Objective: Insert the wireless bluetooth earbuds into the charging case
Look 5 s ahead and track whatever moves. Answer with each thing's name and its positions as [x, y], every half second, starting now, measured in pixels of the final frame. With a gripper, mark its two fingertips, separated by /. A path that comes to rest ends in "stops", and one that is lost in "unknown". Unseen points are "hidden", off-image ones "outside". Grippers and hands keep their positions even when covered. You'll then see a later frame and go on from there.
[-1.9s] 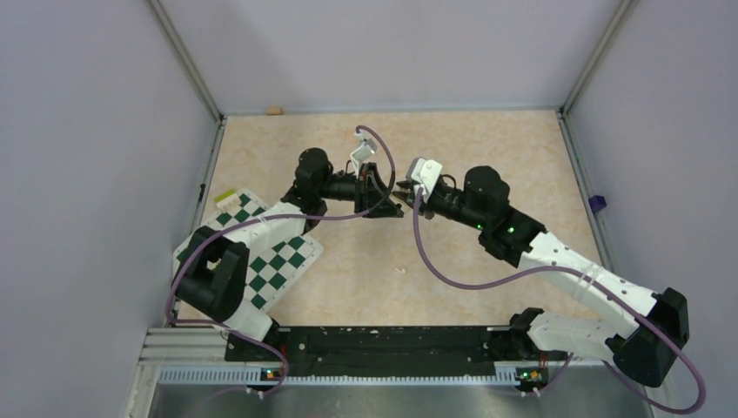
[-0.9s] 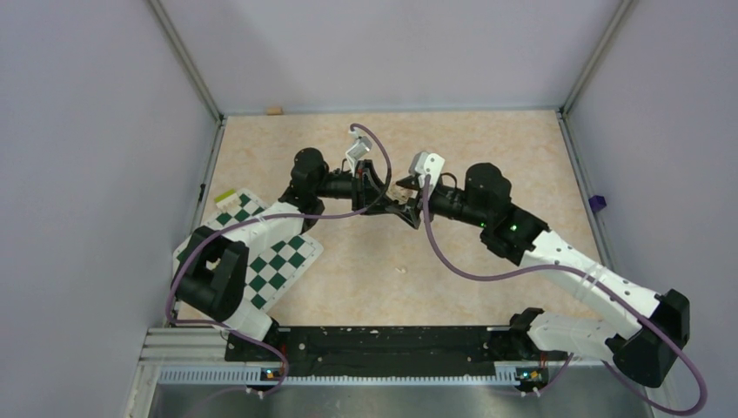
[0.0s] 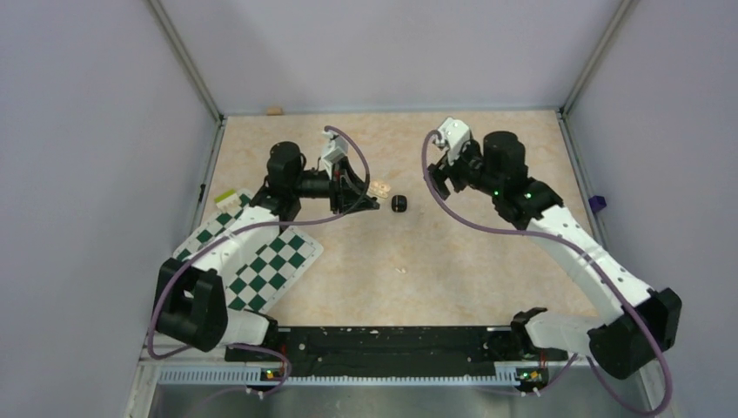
robot's right gripper: [426, 176]/[446, 152] [425, 189]/[436, 179] [428, 211]/[433, 208] [424, 211]/[428, 208] [423, 206]/[429, 203] [428, 205]/[434, 202] [431, 207]/[437, 203] [422, 191]/[431, 188] [422, 202]/[432, 201] stops

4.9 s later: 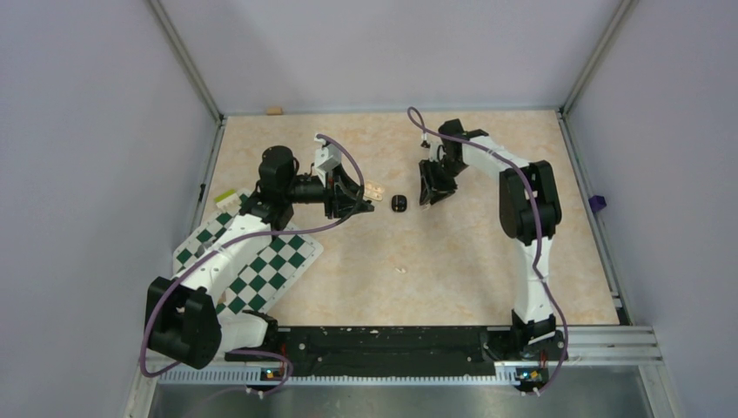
robot's right gripper: [422, 204]/[431, 204] [421, 210]/[430, 211] [418, 205]/[427, 206] [418, 203]/[424, 204] [422, 199]/[425, 198] [419, 190]/[422, 189] [412, 187]/[420, 179] [417, 205]/[423, 193] [416, 211]/[420, 199] [417, 208]/[419, 203] [415, 192]/[416, 188]

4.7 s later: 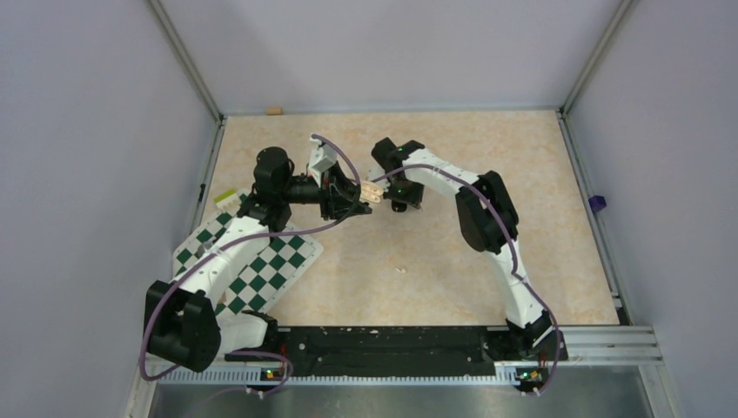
beige charging case: [370, 192] [378, 183] [388, 177] [403, 186] stops
robot's left gripper: [372, 201]/[372, 209] [375, 203]/[375, 210] [389, 186]/[390, 192] [407, 194]/[407, 199] [408, 195]/[408, 199] [408, 196]/[407, 200] [408, 197]/[407, 202] [407, 197]/[407, 201] stops
robot's right gripper: [417, 207]/[418, 203] [422, 157]/[425, 153] [426, 148]/[430, 144] [403, 173]/[406, 169] [398, 173]/[401, 170] stops

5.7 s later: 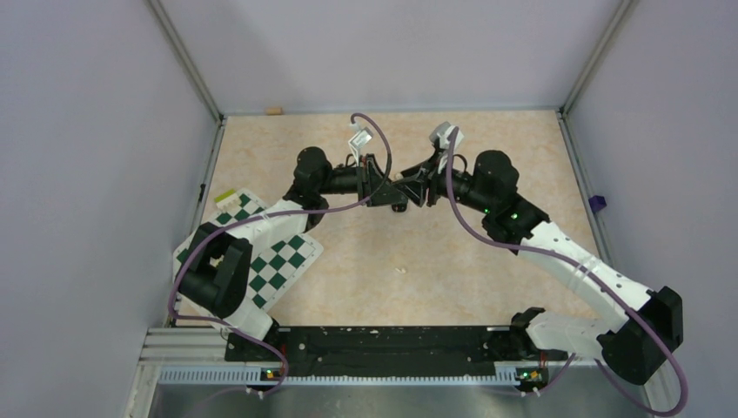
beige charging case: [400, 182] [401, 182] [404, 187] [405, 187] [405, 187] [405, 187] [404, 187] [394, 177] [353, 158] [331, 185] [328, 186]
white earbud one: [397, 177] [398, 178] [401, 181] [401, 181] [401, 181] [401, 181] [401, 181] [395, 174] [357, 155] [335, 183] [331, 184]
robot's left gripper: [408, 195]/[408, 198] [408, 196]/[408, 199] [410, 199]/[410, 203] [410, 200]/[409, 203] [410, 200]/[409, 204] [410, 199]/[409, 203] [410, 199]/[409, 203] [400, 189]/[399, 193] [355, 160]/[357, 167] [332, 194]/[335, 201] [328, 192]/[332, 200]
robot's right gripper: [392, 182]/[400, 174] [395, 183]/[406, 166] [405, 172]/[419, 156] [404, 176]/[419, 156] [401, 179]/[417, 159] [403, 181]/[418, 161] [405, 179]/[420, 158] [412, 182]/[429, 159] [407, 188]/[422, 161] [398, 252]/[405, 232] [409, 271]/[415, 249]

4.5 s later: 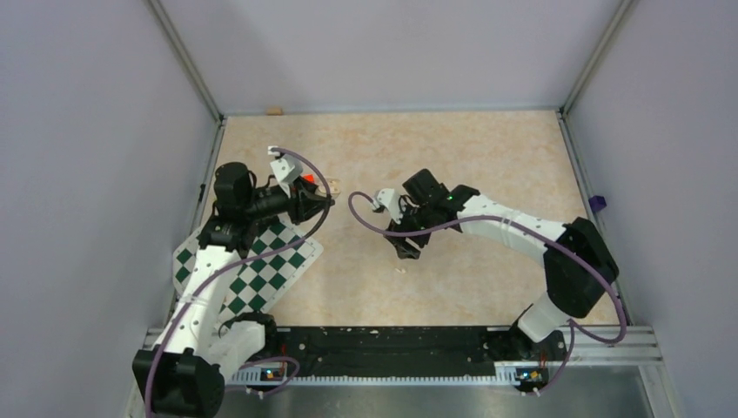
white earbud two: [401, 270] hidden hidden hidden hidden [402, 256] [402, 256] [402, 256] [402, 256] [402, 258] [400, 248]
robot's right gripper: [399, 255]/[406, 236] [408, 271]/[414, 249] [406, 279]/[411, 256] [404, 269]/[411, 245] [407, 259]/[415, 235] [409, 254]/[419, 230] [411, 231]/[423, 215] [404, 255]/[414, 247] [402, 256]/[408, 252] [400, 258]/[404, 255] [401, 251]/[403, 249]

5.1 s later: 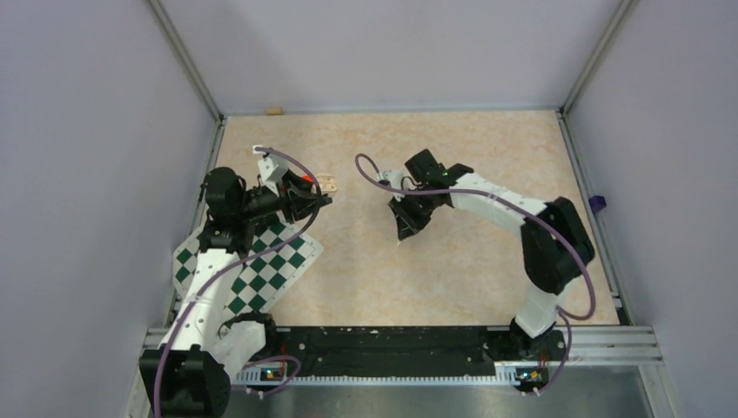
beige charging case: [326, 184] [348, 179] [373, 199] [374, 204] hidden hidden hidden hidden hidden [374, 211] [374, 215]
white earbud one: [330, 181] [352, 177] [377, 197] hidden hidden hidden hidden hidden hidden [376, 209] [376, 212]
white earbud two: [399, 242] hidden hidden hidden hidden hidden hidden hidden hidden [377, 215] [377, 218]
robot's left gripper: [329, 190]/[332, 198] [349, 185]/[351, 192] [373, 205]/[374, 212] [374, 210]/[375, 216] [375, 209]/[375, 215] [375, 209]/[375, 216] [374, 210]/[375, 217] [374, 213]/[374, 219] [373, 214]/[374, 220] [374, 214]/[373, 221] [373, 220]/[372, 228]
robot's right gripper: [400, 237]/[401, 235] [403, 180]/[404, 177] [395, 190]/[397, 186] [389, 195]/[391, 191] [383, 202]/[385, 198] [383, 202]/[384, 198] [380, 205]/[381, 201] [378, 209]/[380, 204] [379, 214]/[383, 201] [381, 224]/[388, 200] [388, 206]/[404, 173]

